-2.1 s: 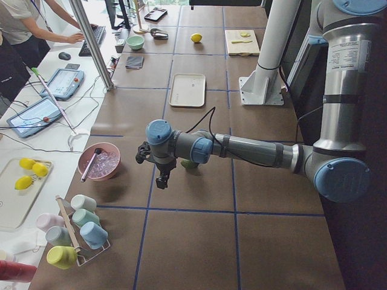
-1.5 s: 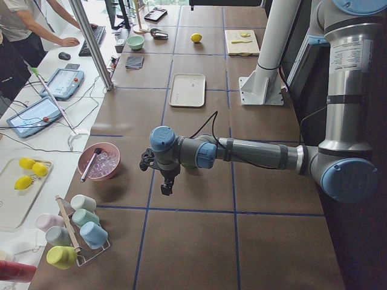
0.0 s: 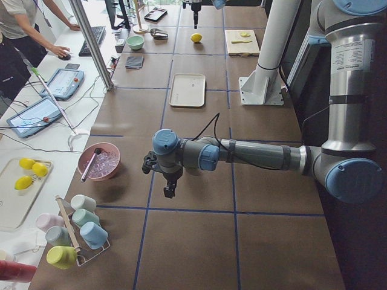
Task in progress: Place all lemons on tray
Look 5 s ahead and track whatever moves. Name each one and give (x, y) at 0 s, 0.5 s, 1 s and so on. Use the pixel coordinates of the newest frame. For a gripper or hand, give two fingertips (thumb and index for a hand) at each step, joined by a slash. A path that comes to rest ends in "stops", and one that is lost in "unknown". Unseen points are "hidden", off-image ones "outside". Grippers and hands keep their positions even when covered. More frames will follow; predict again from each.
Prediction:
yellow lemon: (196, 38) (196, 38) (196, 38) (196, 38) (194, 44) (193, 51) (192, 58) (192, 66) (193, 74) stops
hand on the left: (65, 49)/(70, 53) (65, 51)/(70, 54) (65, 52)/(70, 56) (65, 52)/(70, 56) (63, 52)/(66, 57) (62, 53)/(62, 58) stops
robot's left gripper: (173, 195)/(180, 176) (173, 195)/(180, 176) (173, 195)/(180, 176) (173, 195)/(180, 176) (173, 195)/(180, 176) (174, 196)/(181, 177) (175, 195)/(182, 177) (175, 195)/(182, 176) (174, 191)/(180, 172) (179, 174)/(182, 157) (186, 168)/(187, 153)
robot's right gripper: (196, 35)/(196, 29) (197, 39)/(196, 33) (197, 41)/(195, 35) (198, 43)/(196, 37) (198, 44)/(197, 40) (195, 47)/(194, 44) (192, 65)/(193, 62) (191, 79)/(194, 75) (193, 82)/(195, 78) (191, 77)/(195, 72) (189, 66)/(193, 61)

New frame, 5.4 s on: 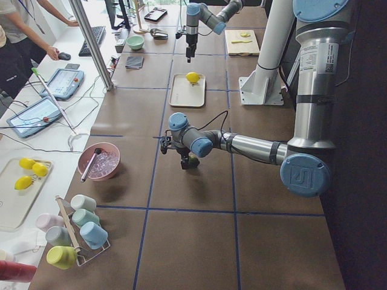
dark green lemon: (190, 162) (190, 162) (190, 160) (185, 132) (184, 114) (186, 104) (188, 95) stops
hand on the left: (60, 53)/(59, 59) (60, 53)/(59, 59) (60, 53)/(59, 59) (60, 53)/(59, 59) (60, 53)/(59, 59) (60, 53)/(59, 59) (60, 53)/(59, 59) (60, 53)/(59, 59) (59, 53)/(58, 59) (55, 50)/(54, 56) (45, 44)/(44, 51)
hand on the right: (74, 26)/(80, 25) (74, 26)/(80, 25) (74, 26)/(80, 25) (74, 26)/(80, 25) (74, 26)/(80, 25) (74, 26)/(80, 25) (74, 26)/(80, 25) (74, 26)/(80, 25) (74, 26)/(80, 25) (74, 26)/(80, 25) (67, 24)/(72, 24)
robot's left gripper: (187, 169)/(188, 154) (189, 170)/(190, 156) (190, 167)/(190, 156) (183, 134)/(183, 124) (186, 106)/(186, 97) (186, 100)/(186, 91) (189, 99)/(189, 91) (188, 99)/(188, 88) (182, 101)/(182, 89) (176, 126)/(179, 113) (170, 165)/(177, 150)
robot's right gripper: (189, 65)/(193, 60) (189, 65)/(193, 60) (189, 64)/(193, 59) (187, 57)/(190, 53) (187, 53)/(190, 48) (187, 52)/(190, 47) (187, 52)/(190, 47) (186, 51)/(190, 46) (185, 45)/(188, 40) (187, 32)/(188, 27) (192, 20)/(192, 15)

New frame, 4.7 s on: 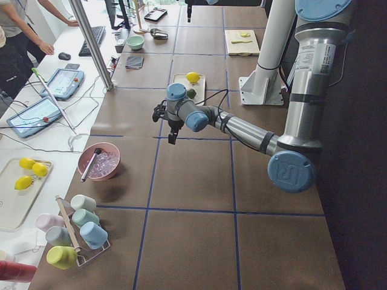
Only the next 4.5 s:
hand on the left: (54, 48)/(52, 54) (37, 41)/(38, 48) (22, 35)/(25, 42) (29, 40)/(32, 47) (36, 46)/(39, 52) (38, 47)/(41, 53) (38, 46)/(41, 51) (34, 37)/(37, 42) (35, 33)/(37, 38) (40, 34)/(41, 40)
hand on the right: (74, 26)/(80, 25) (60, 23)/(65, 24) (47, 19)/(50, 22) outside outside outside outside outside outside outside
robot's left gripper: (173, 143)/(179, 129) (168, 180)/(177, 165) (179, 194)/(186, 176) (184, 198)/(189, 178) (185, 199)/(191, 180) stops
robot's right gripper: (189, 25)/(190, 20) (194, 18)/(194, 13) (196, 15)/(195, 10) stops

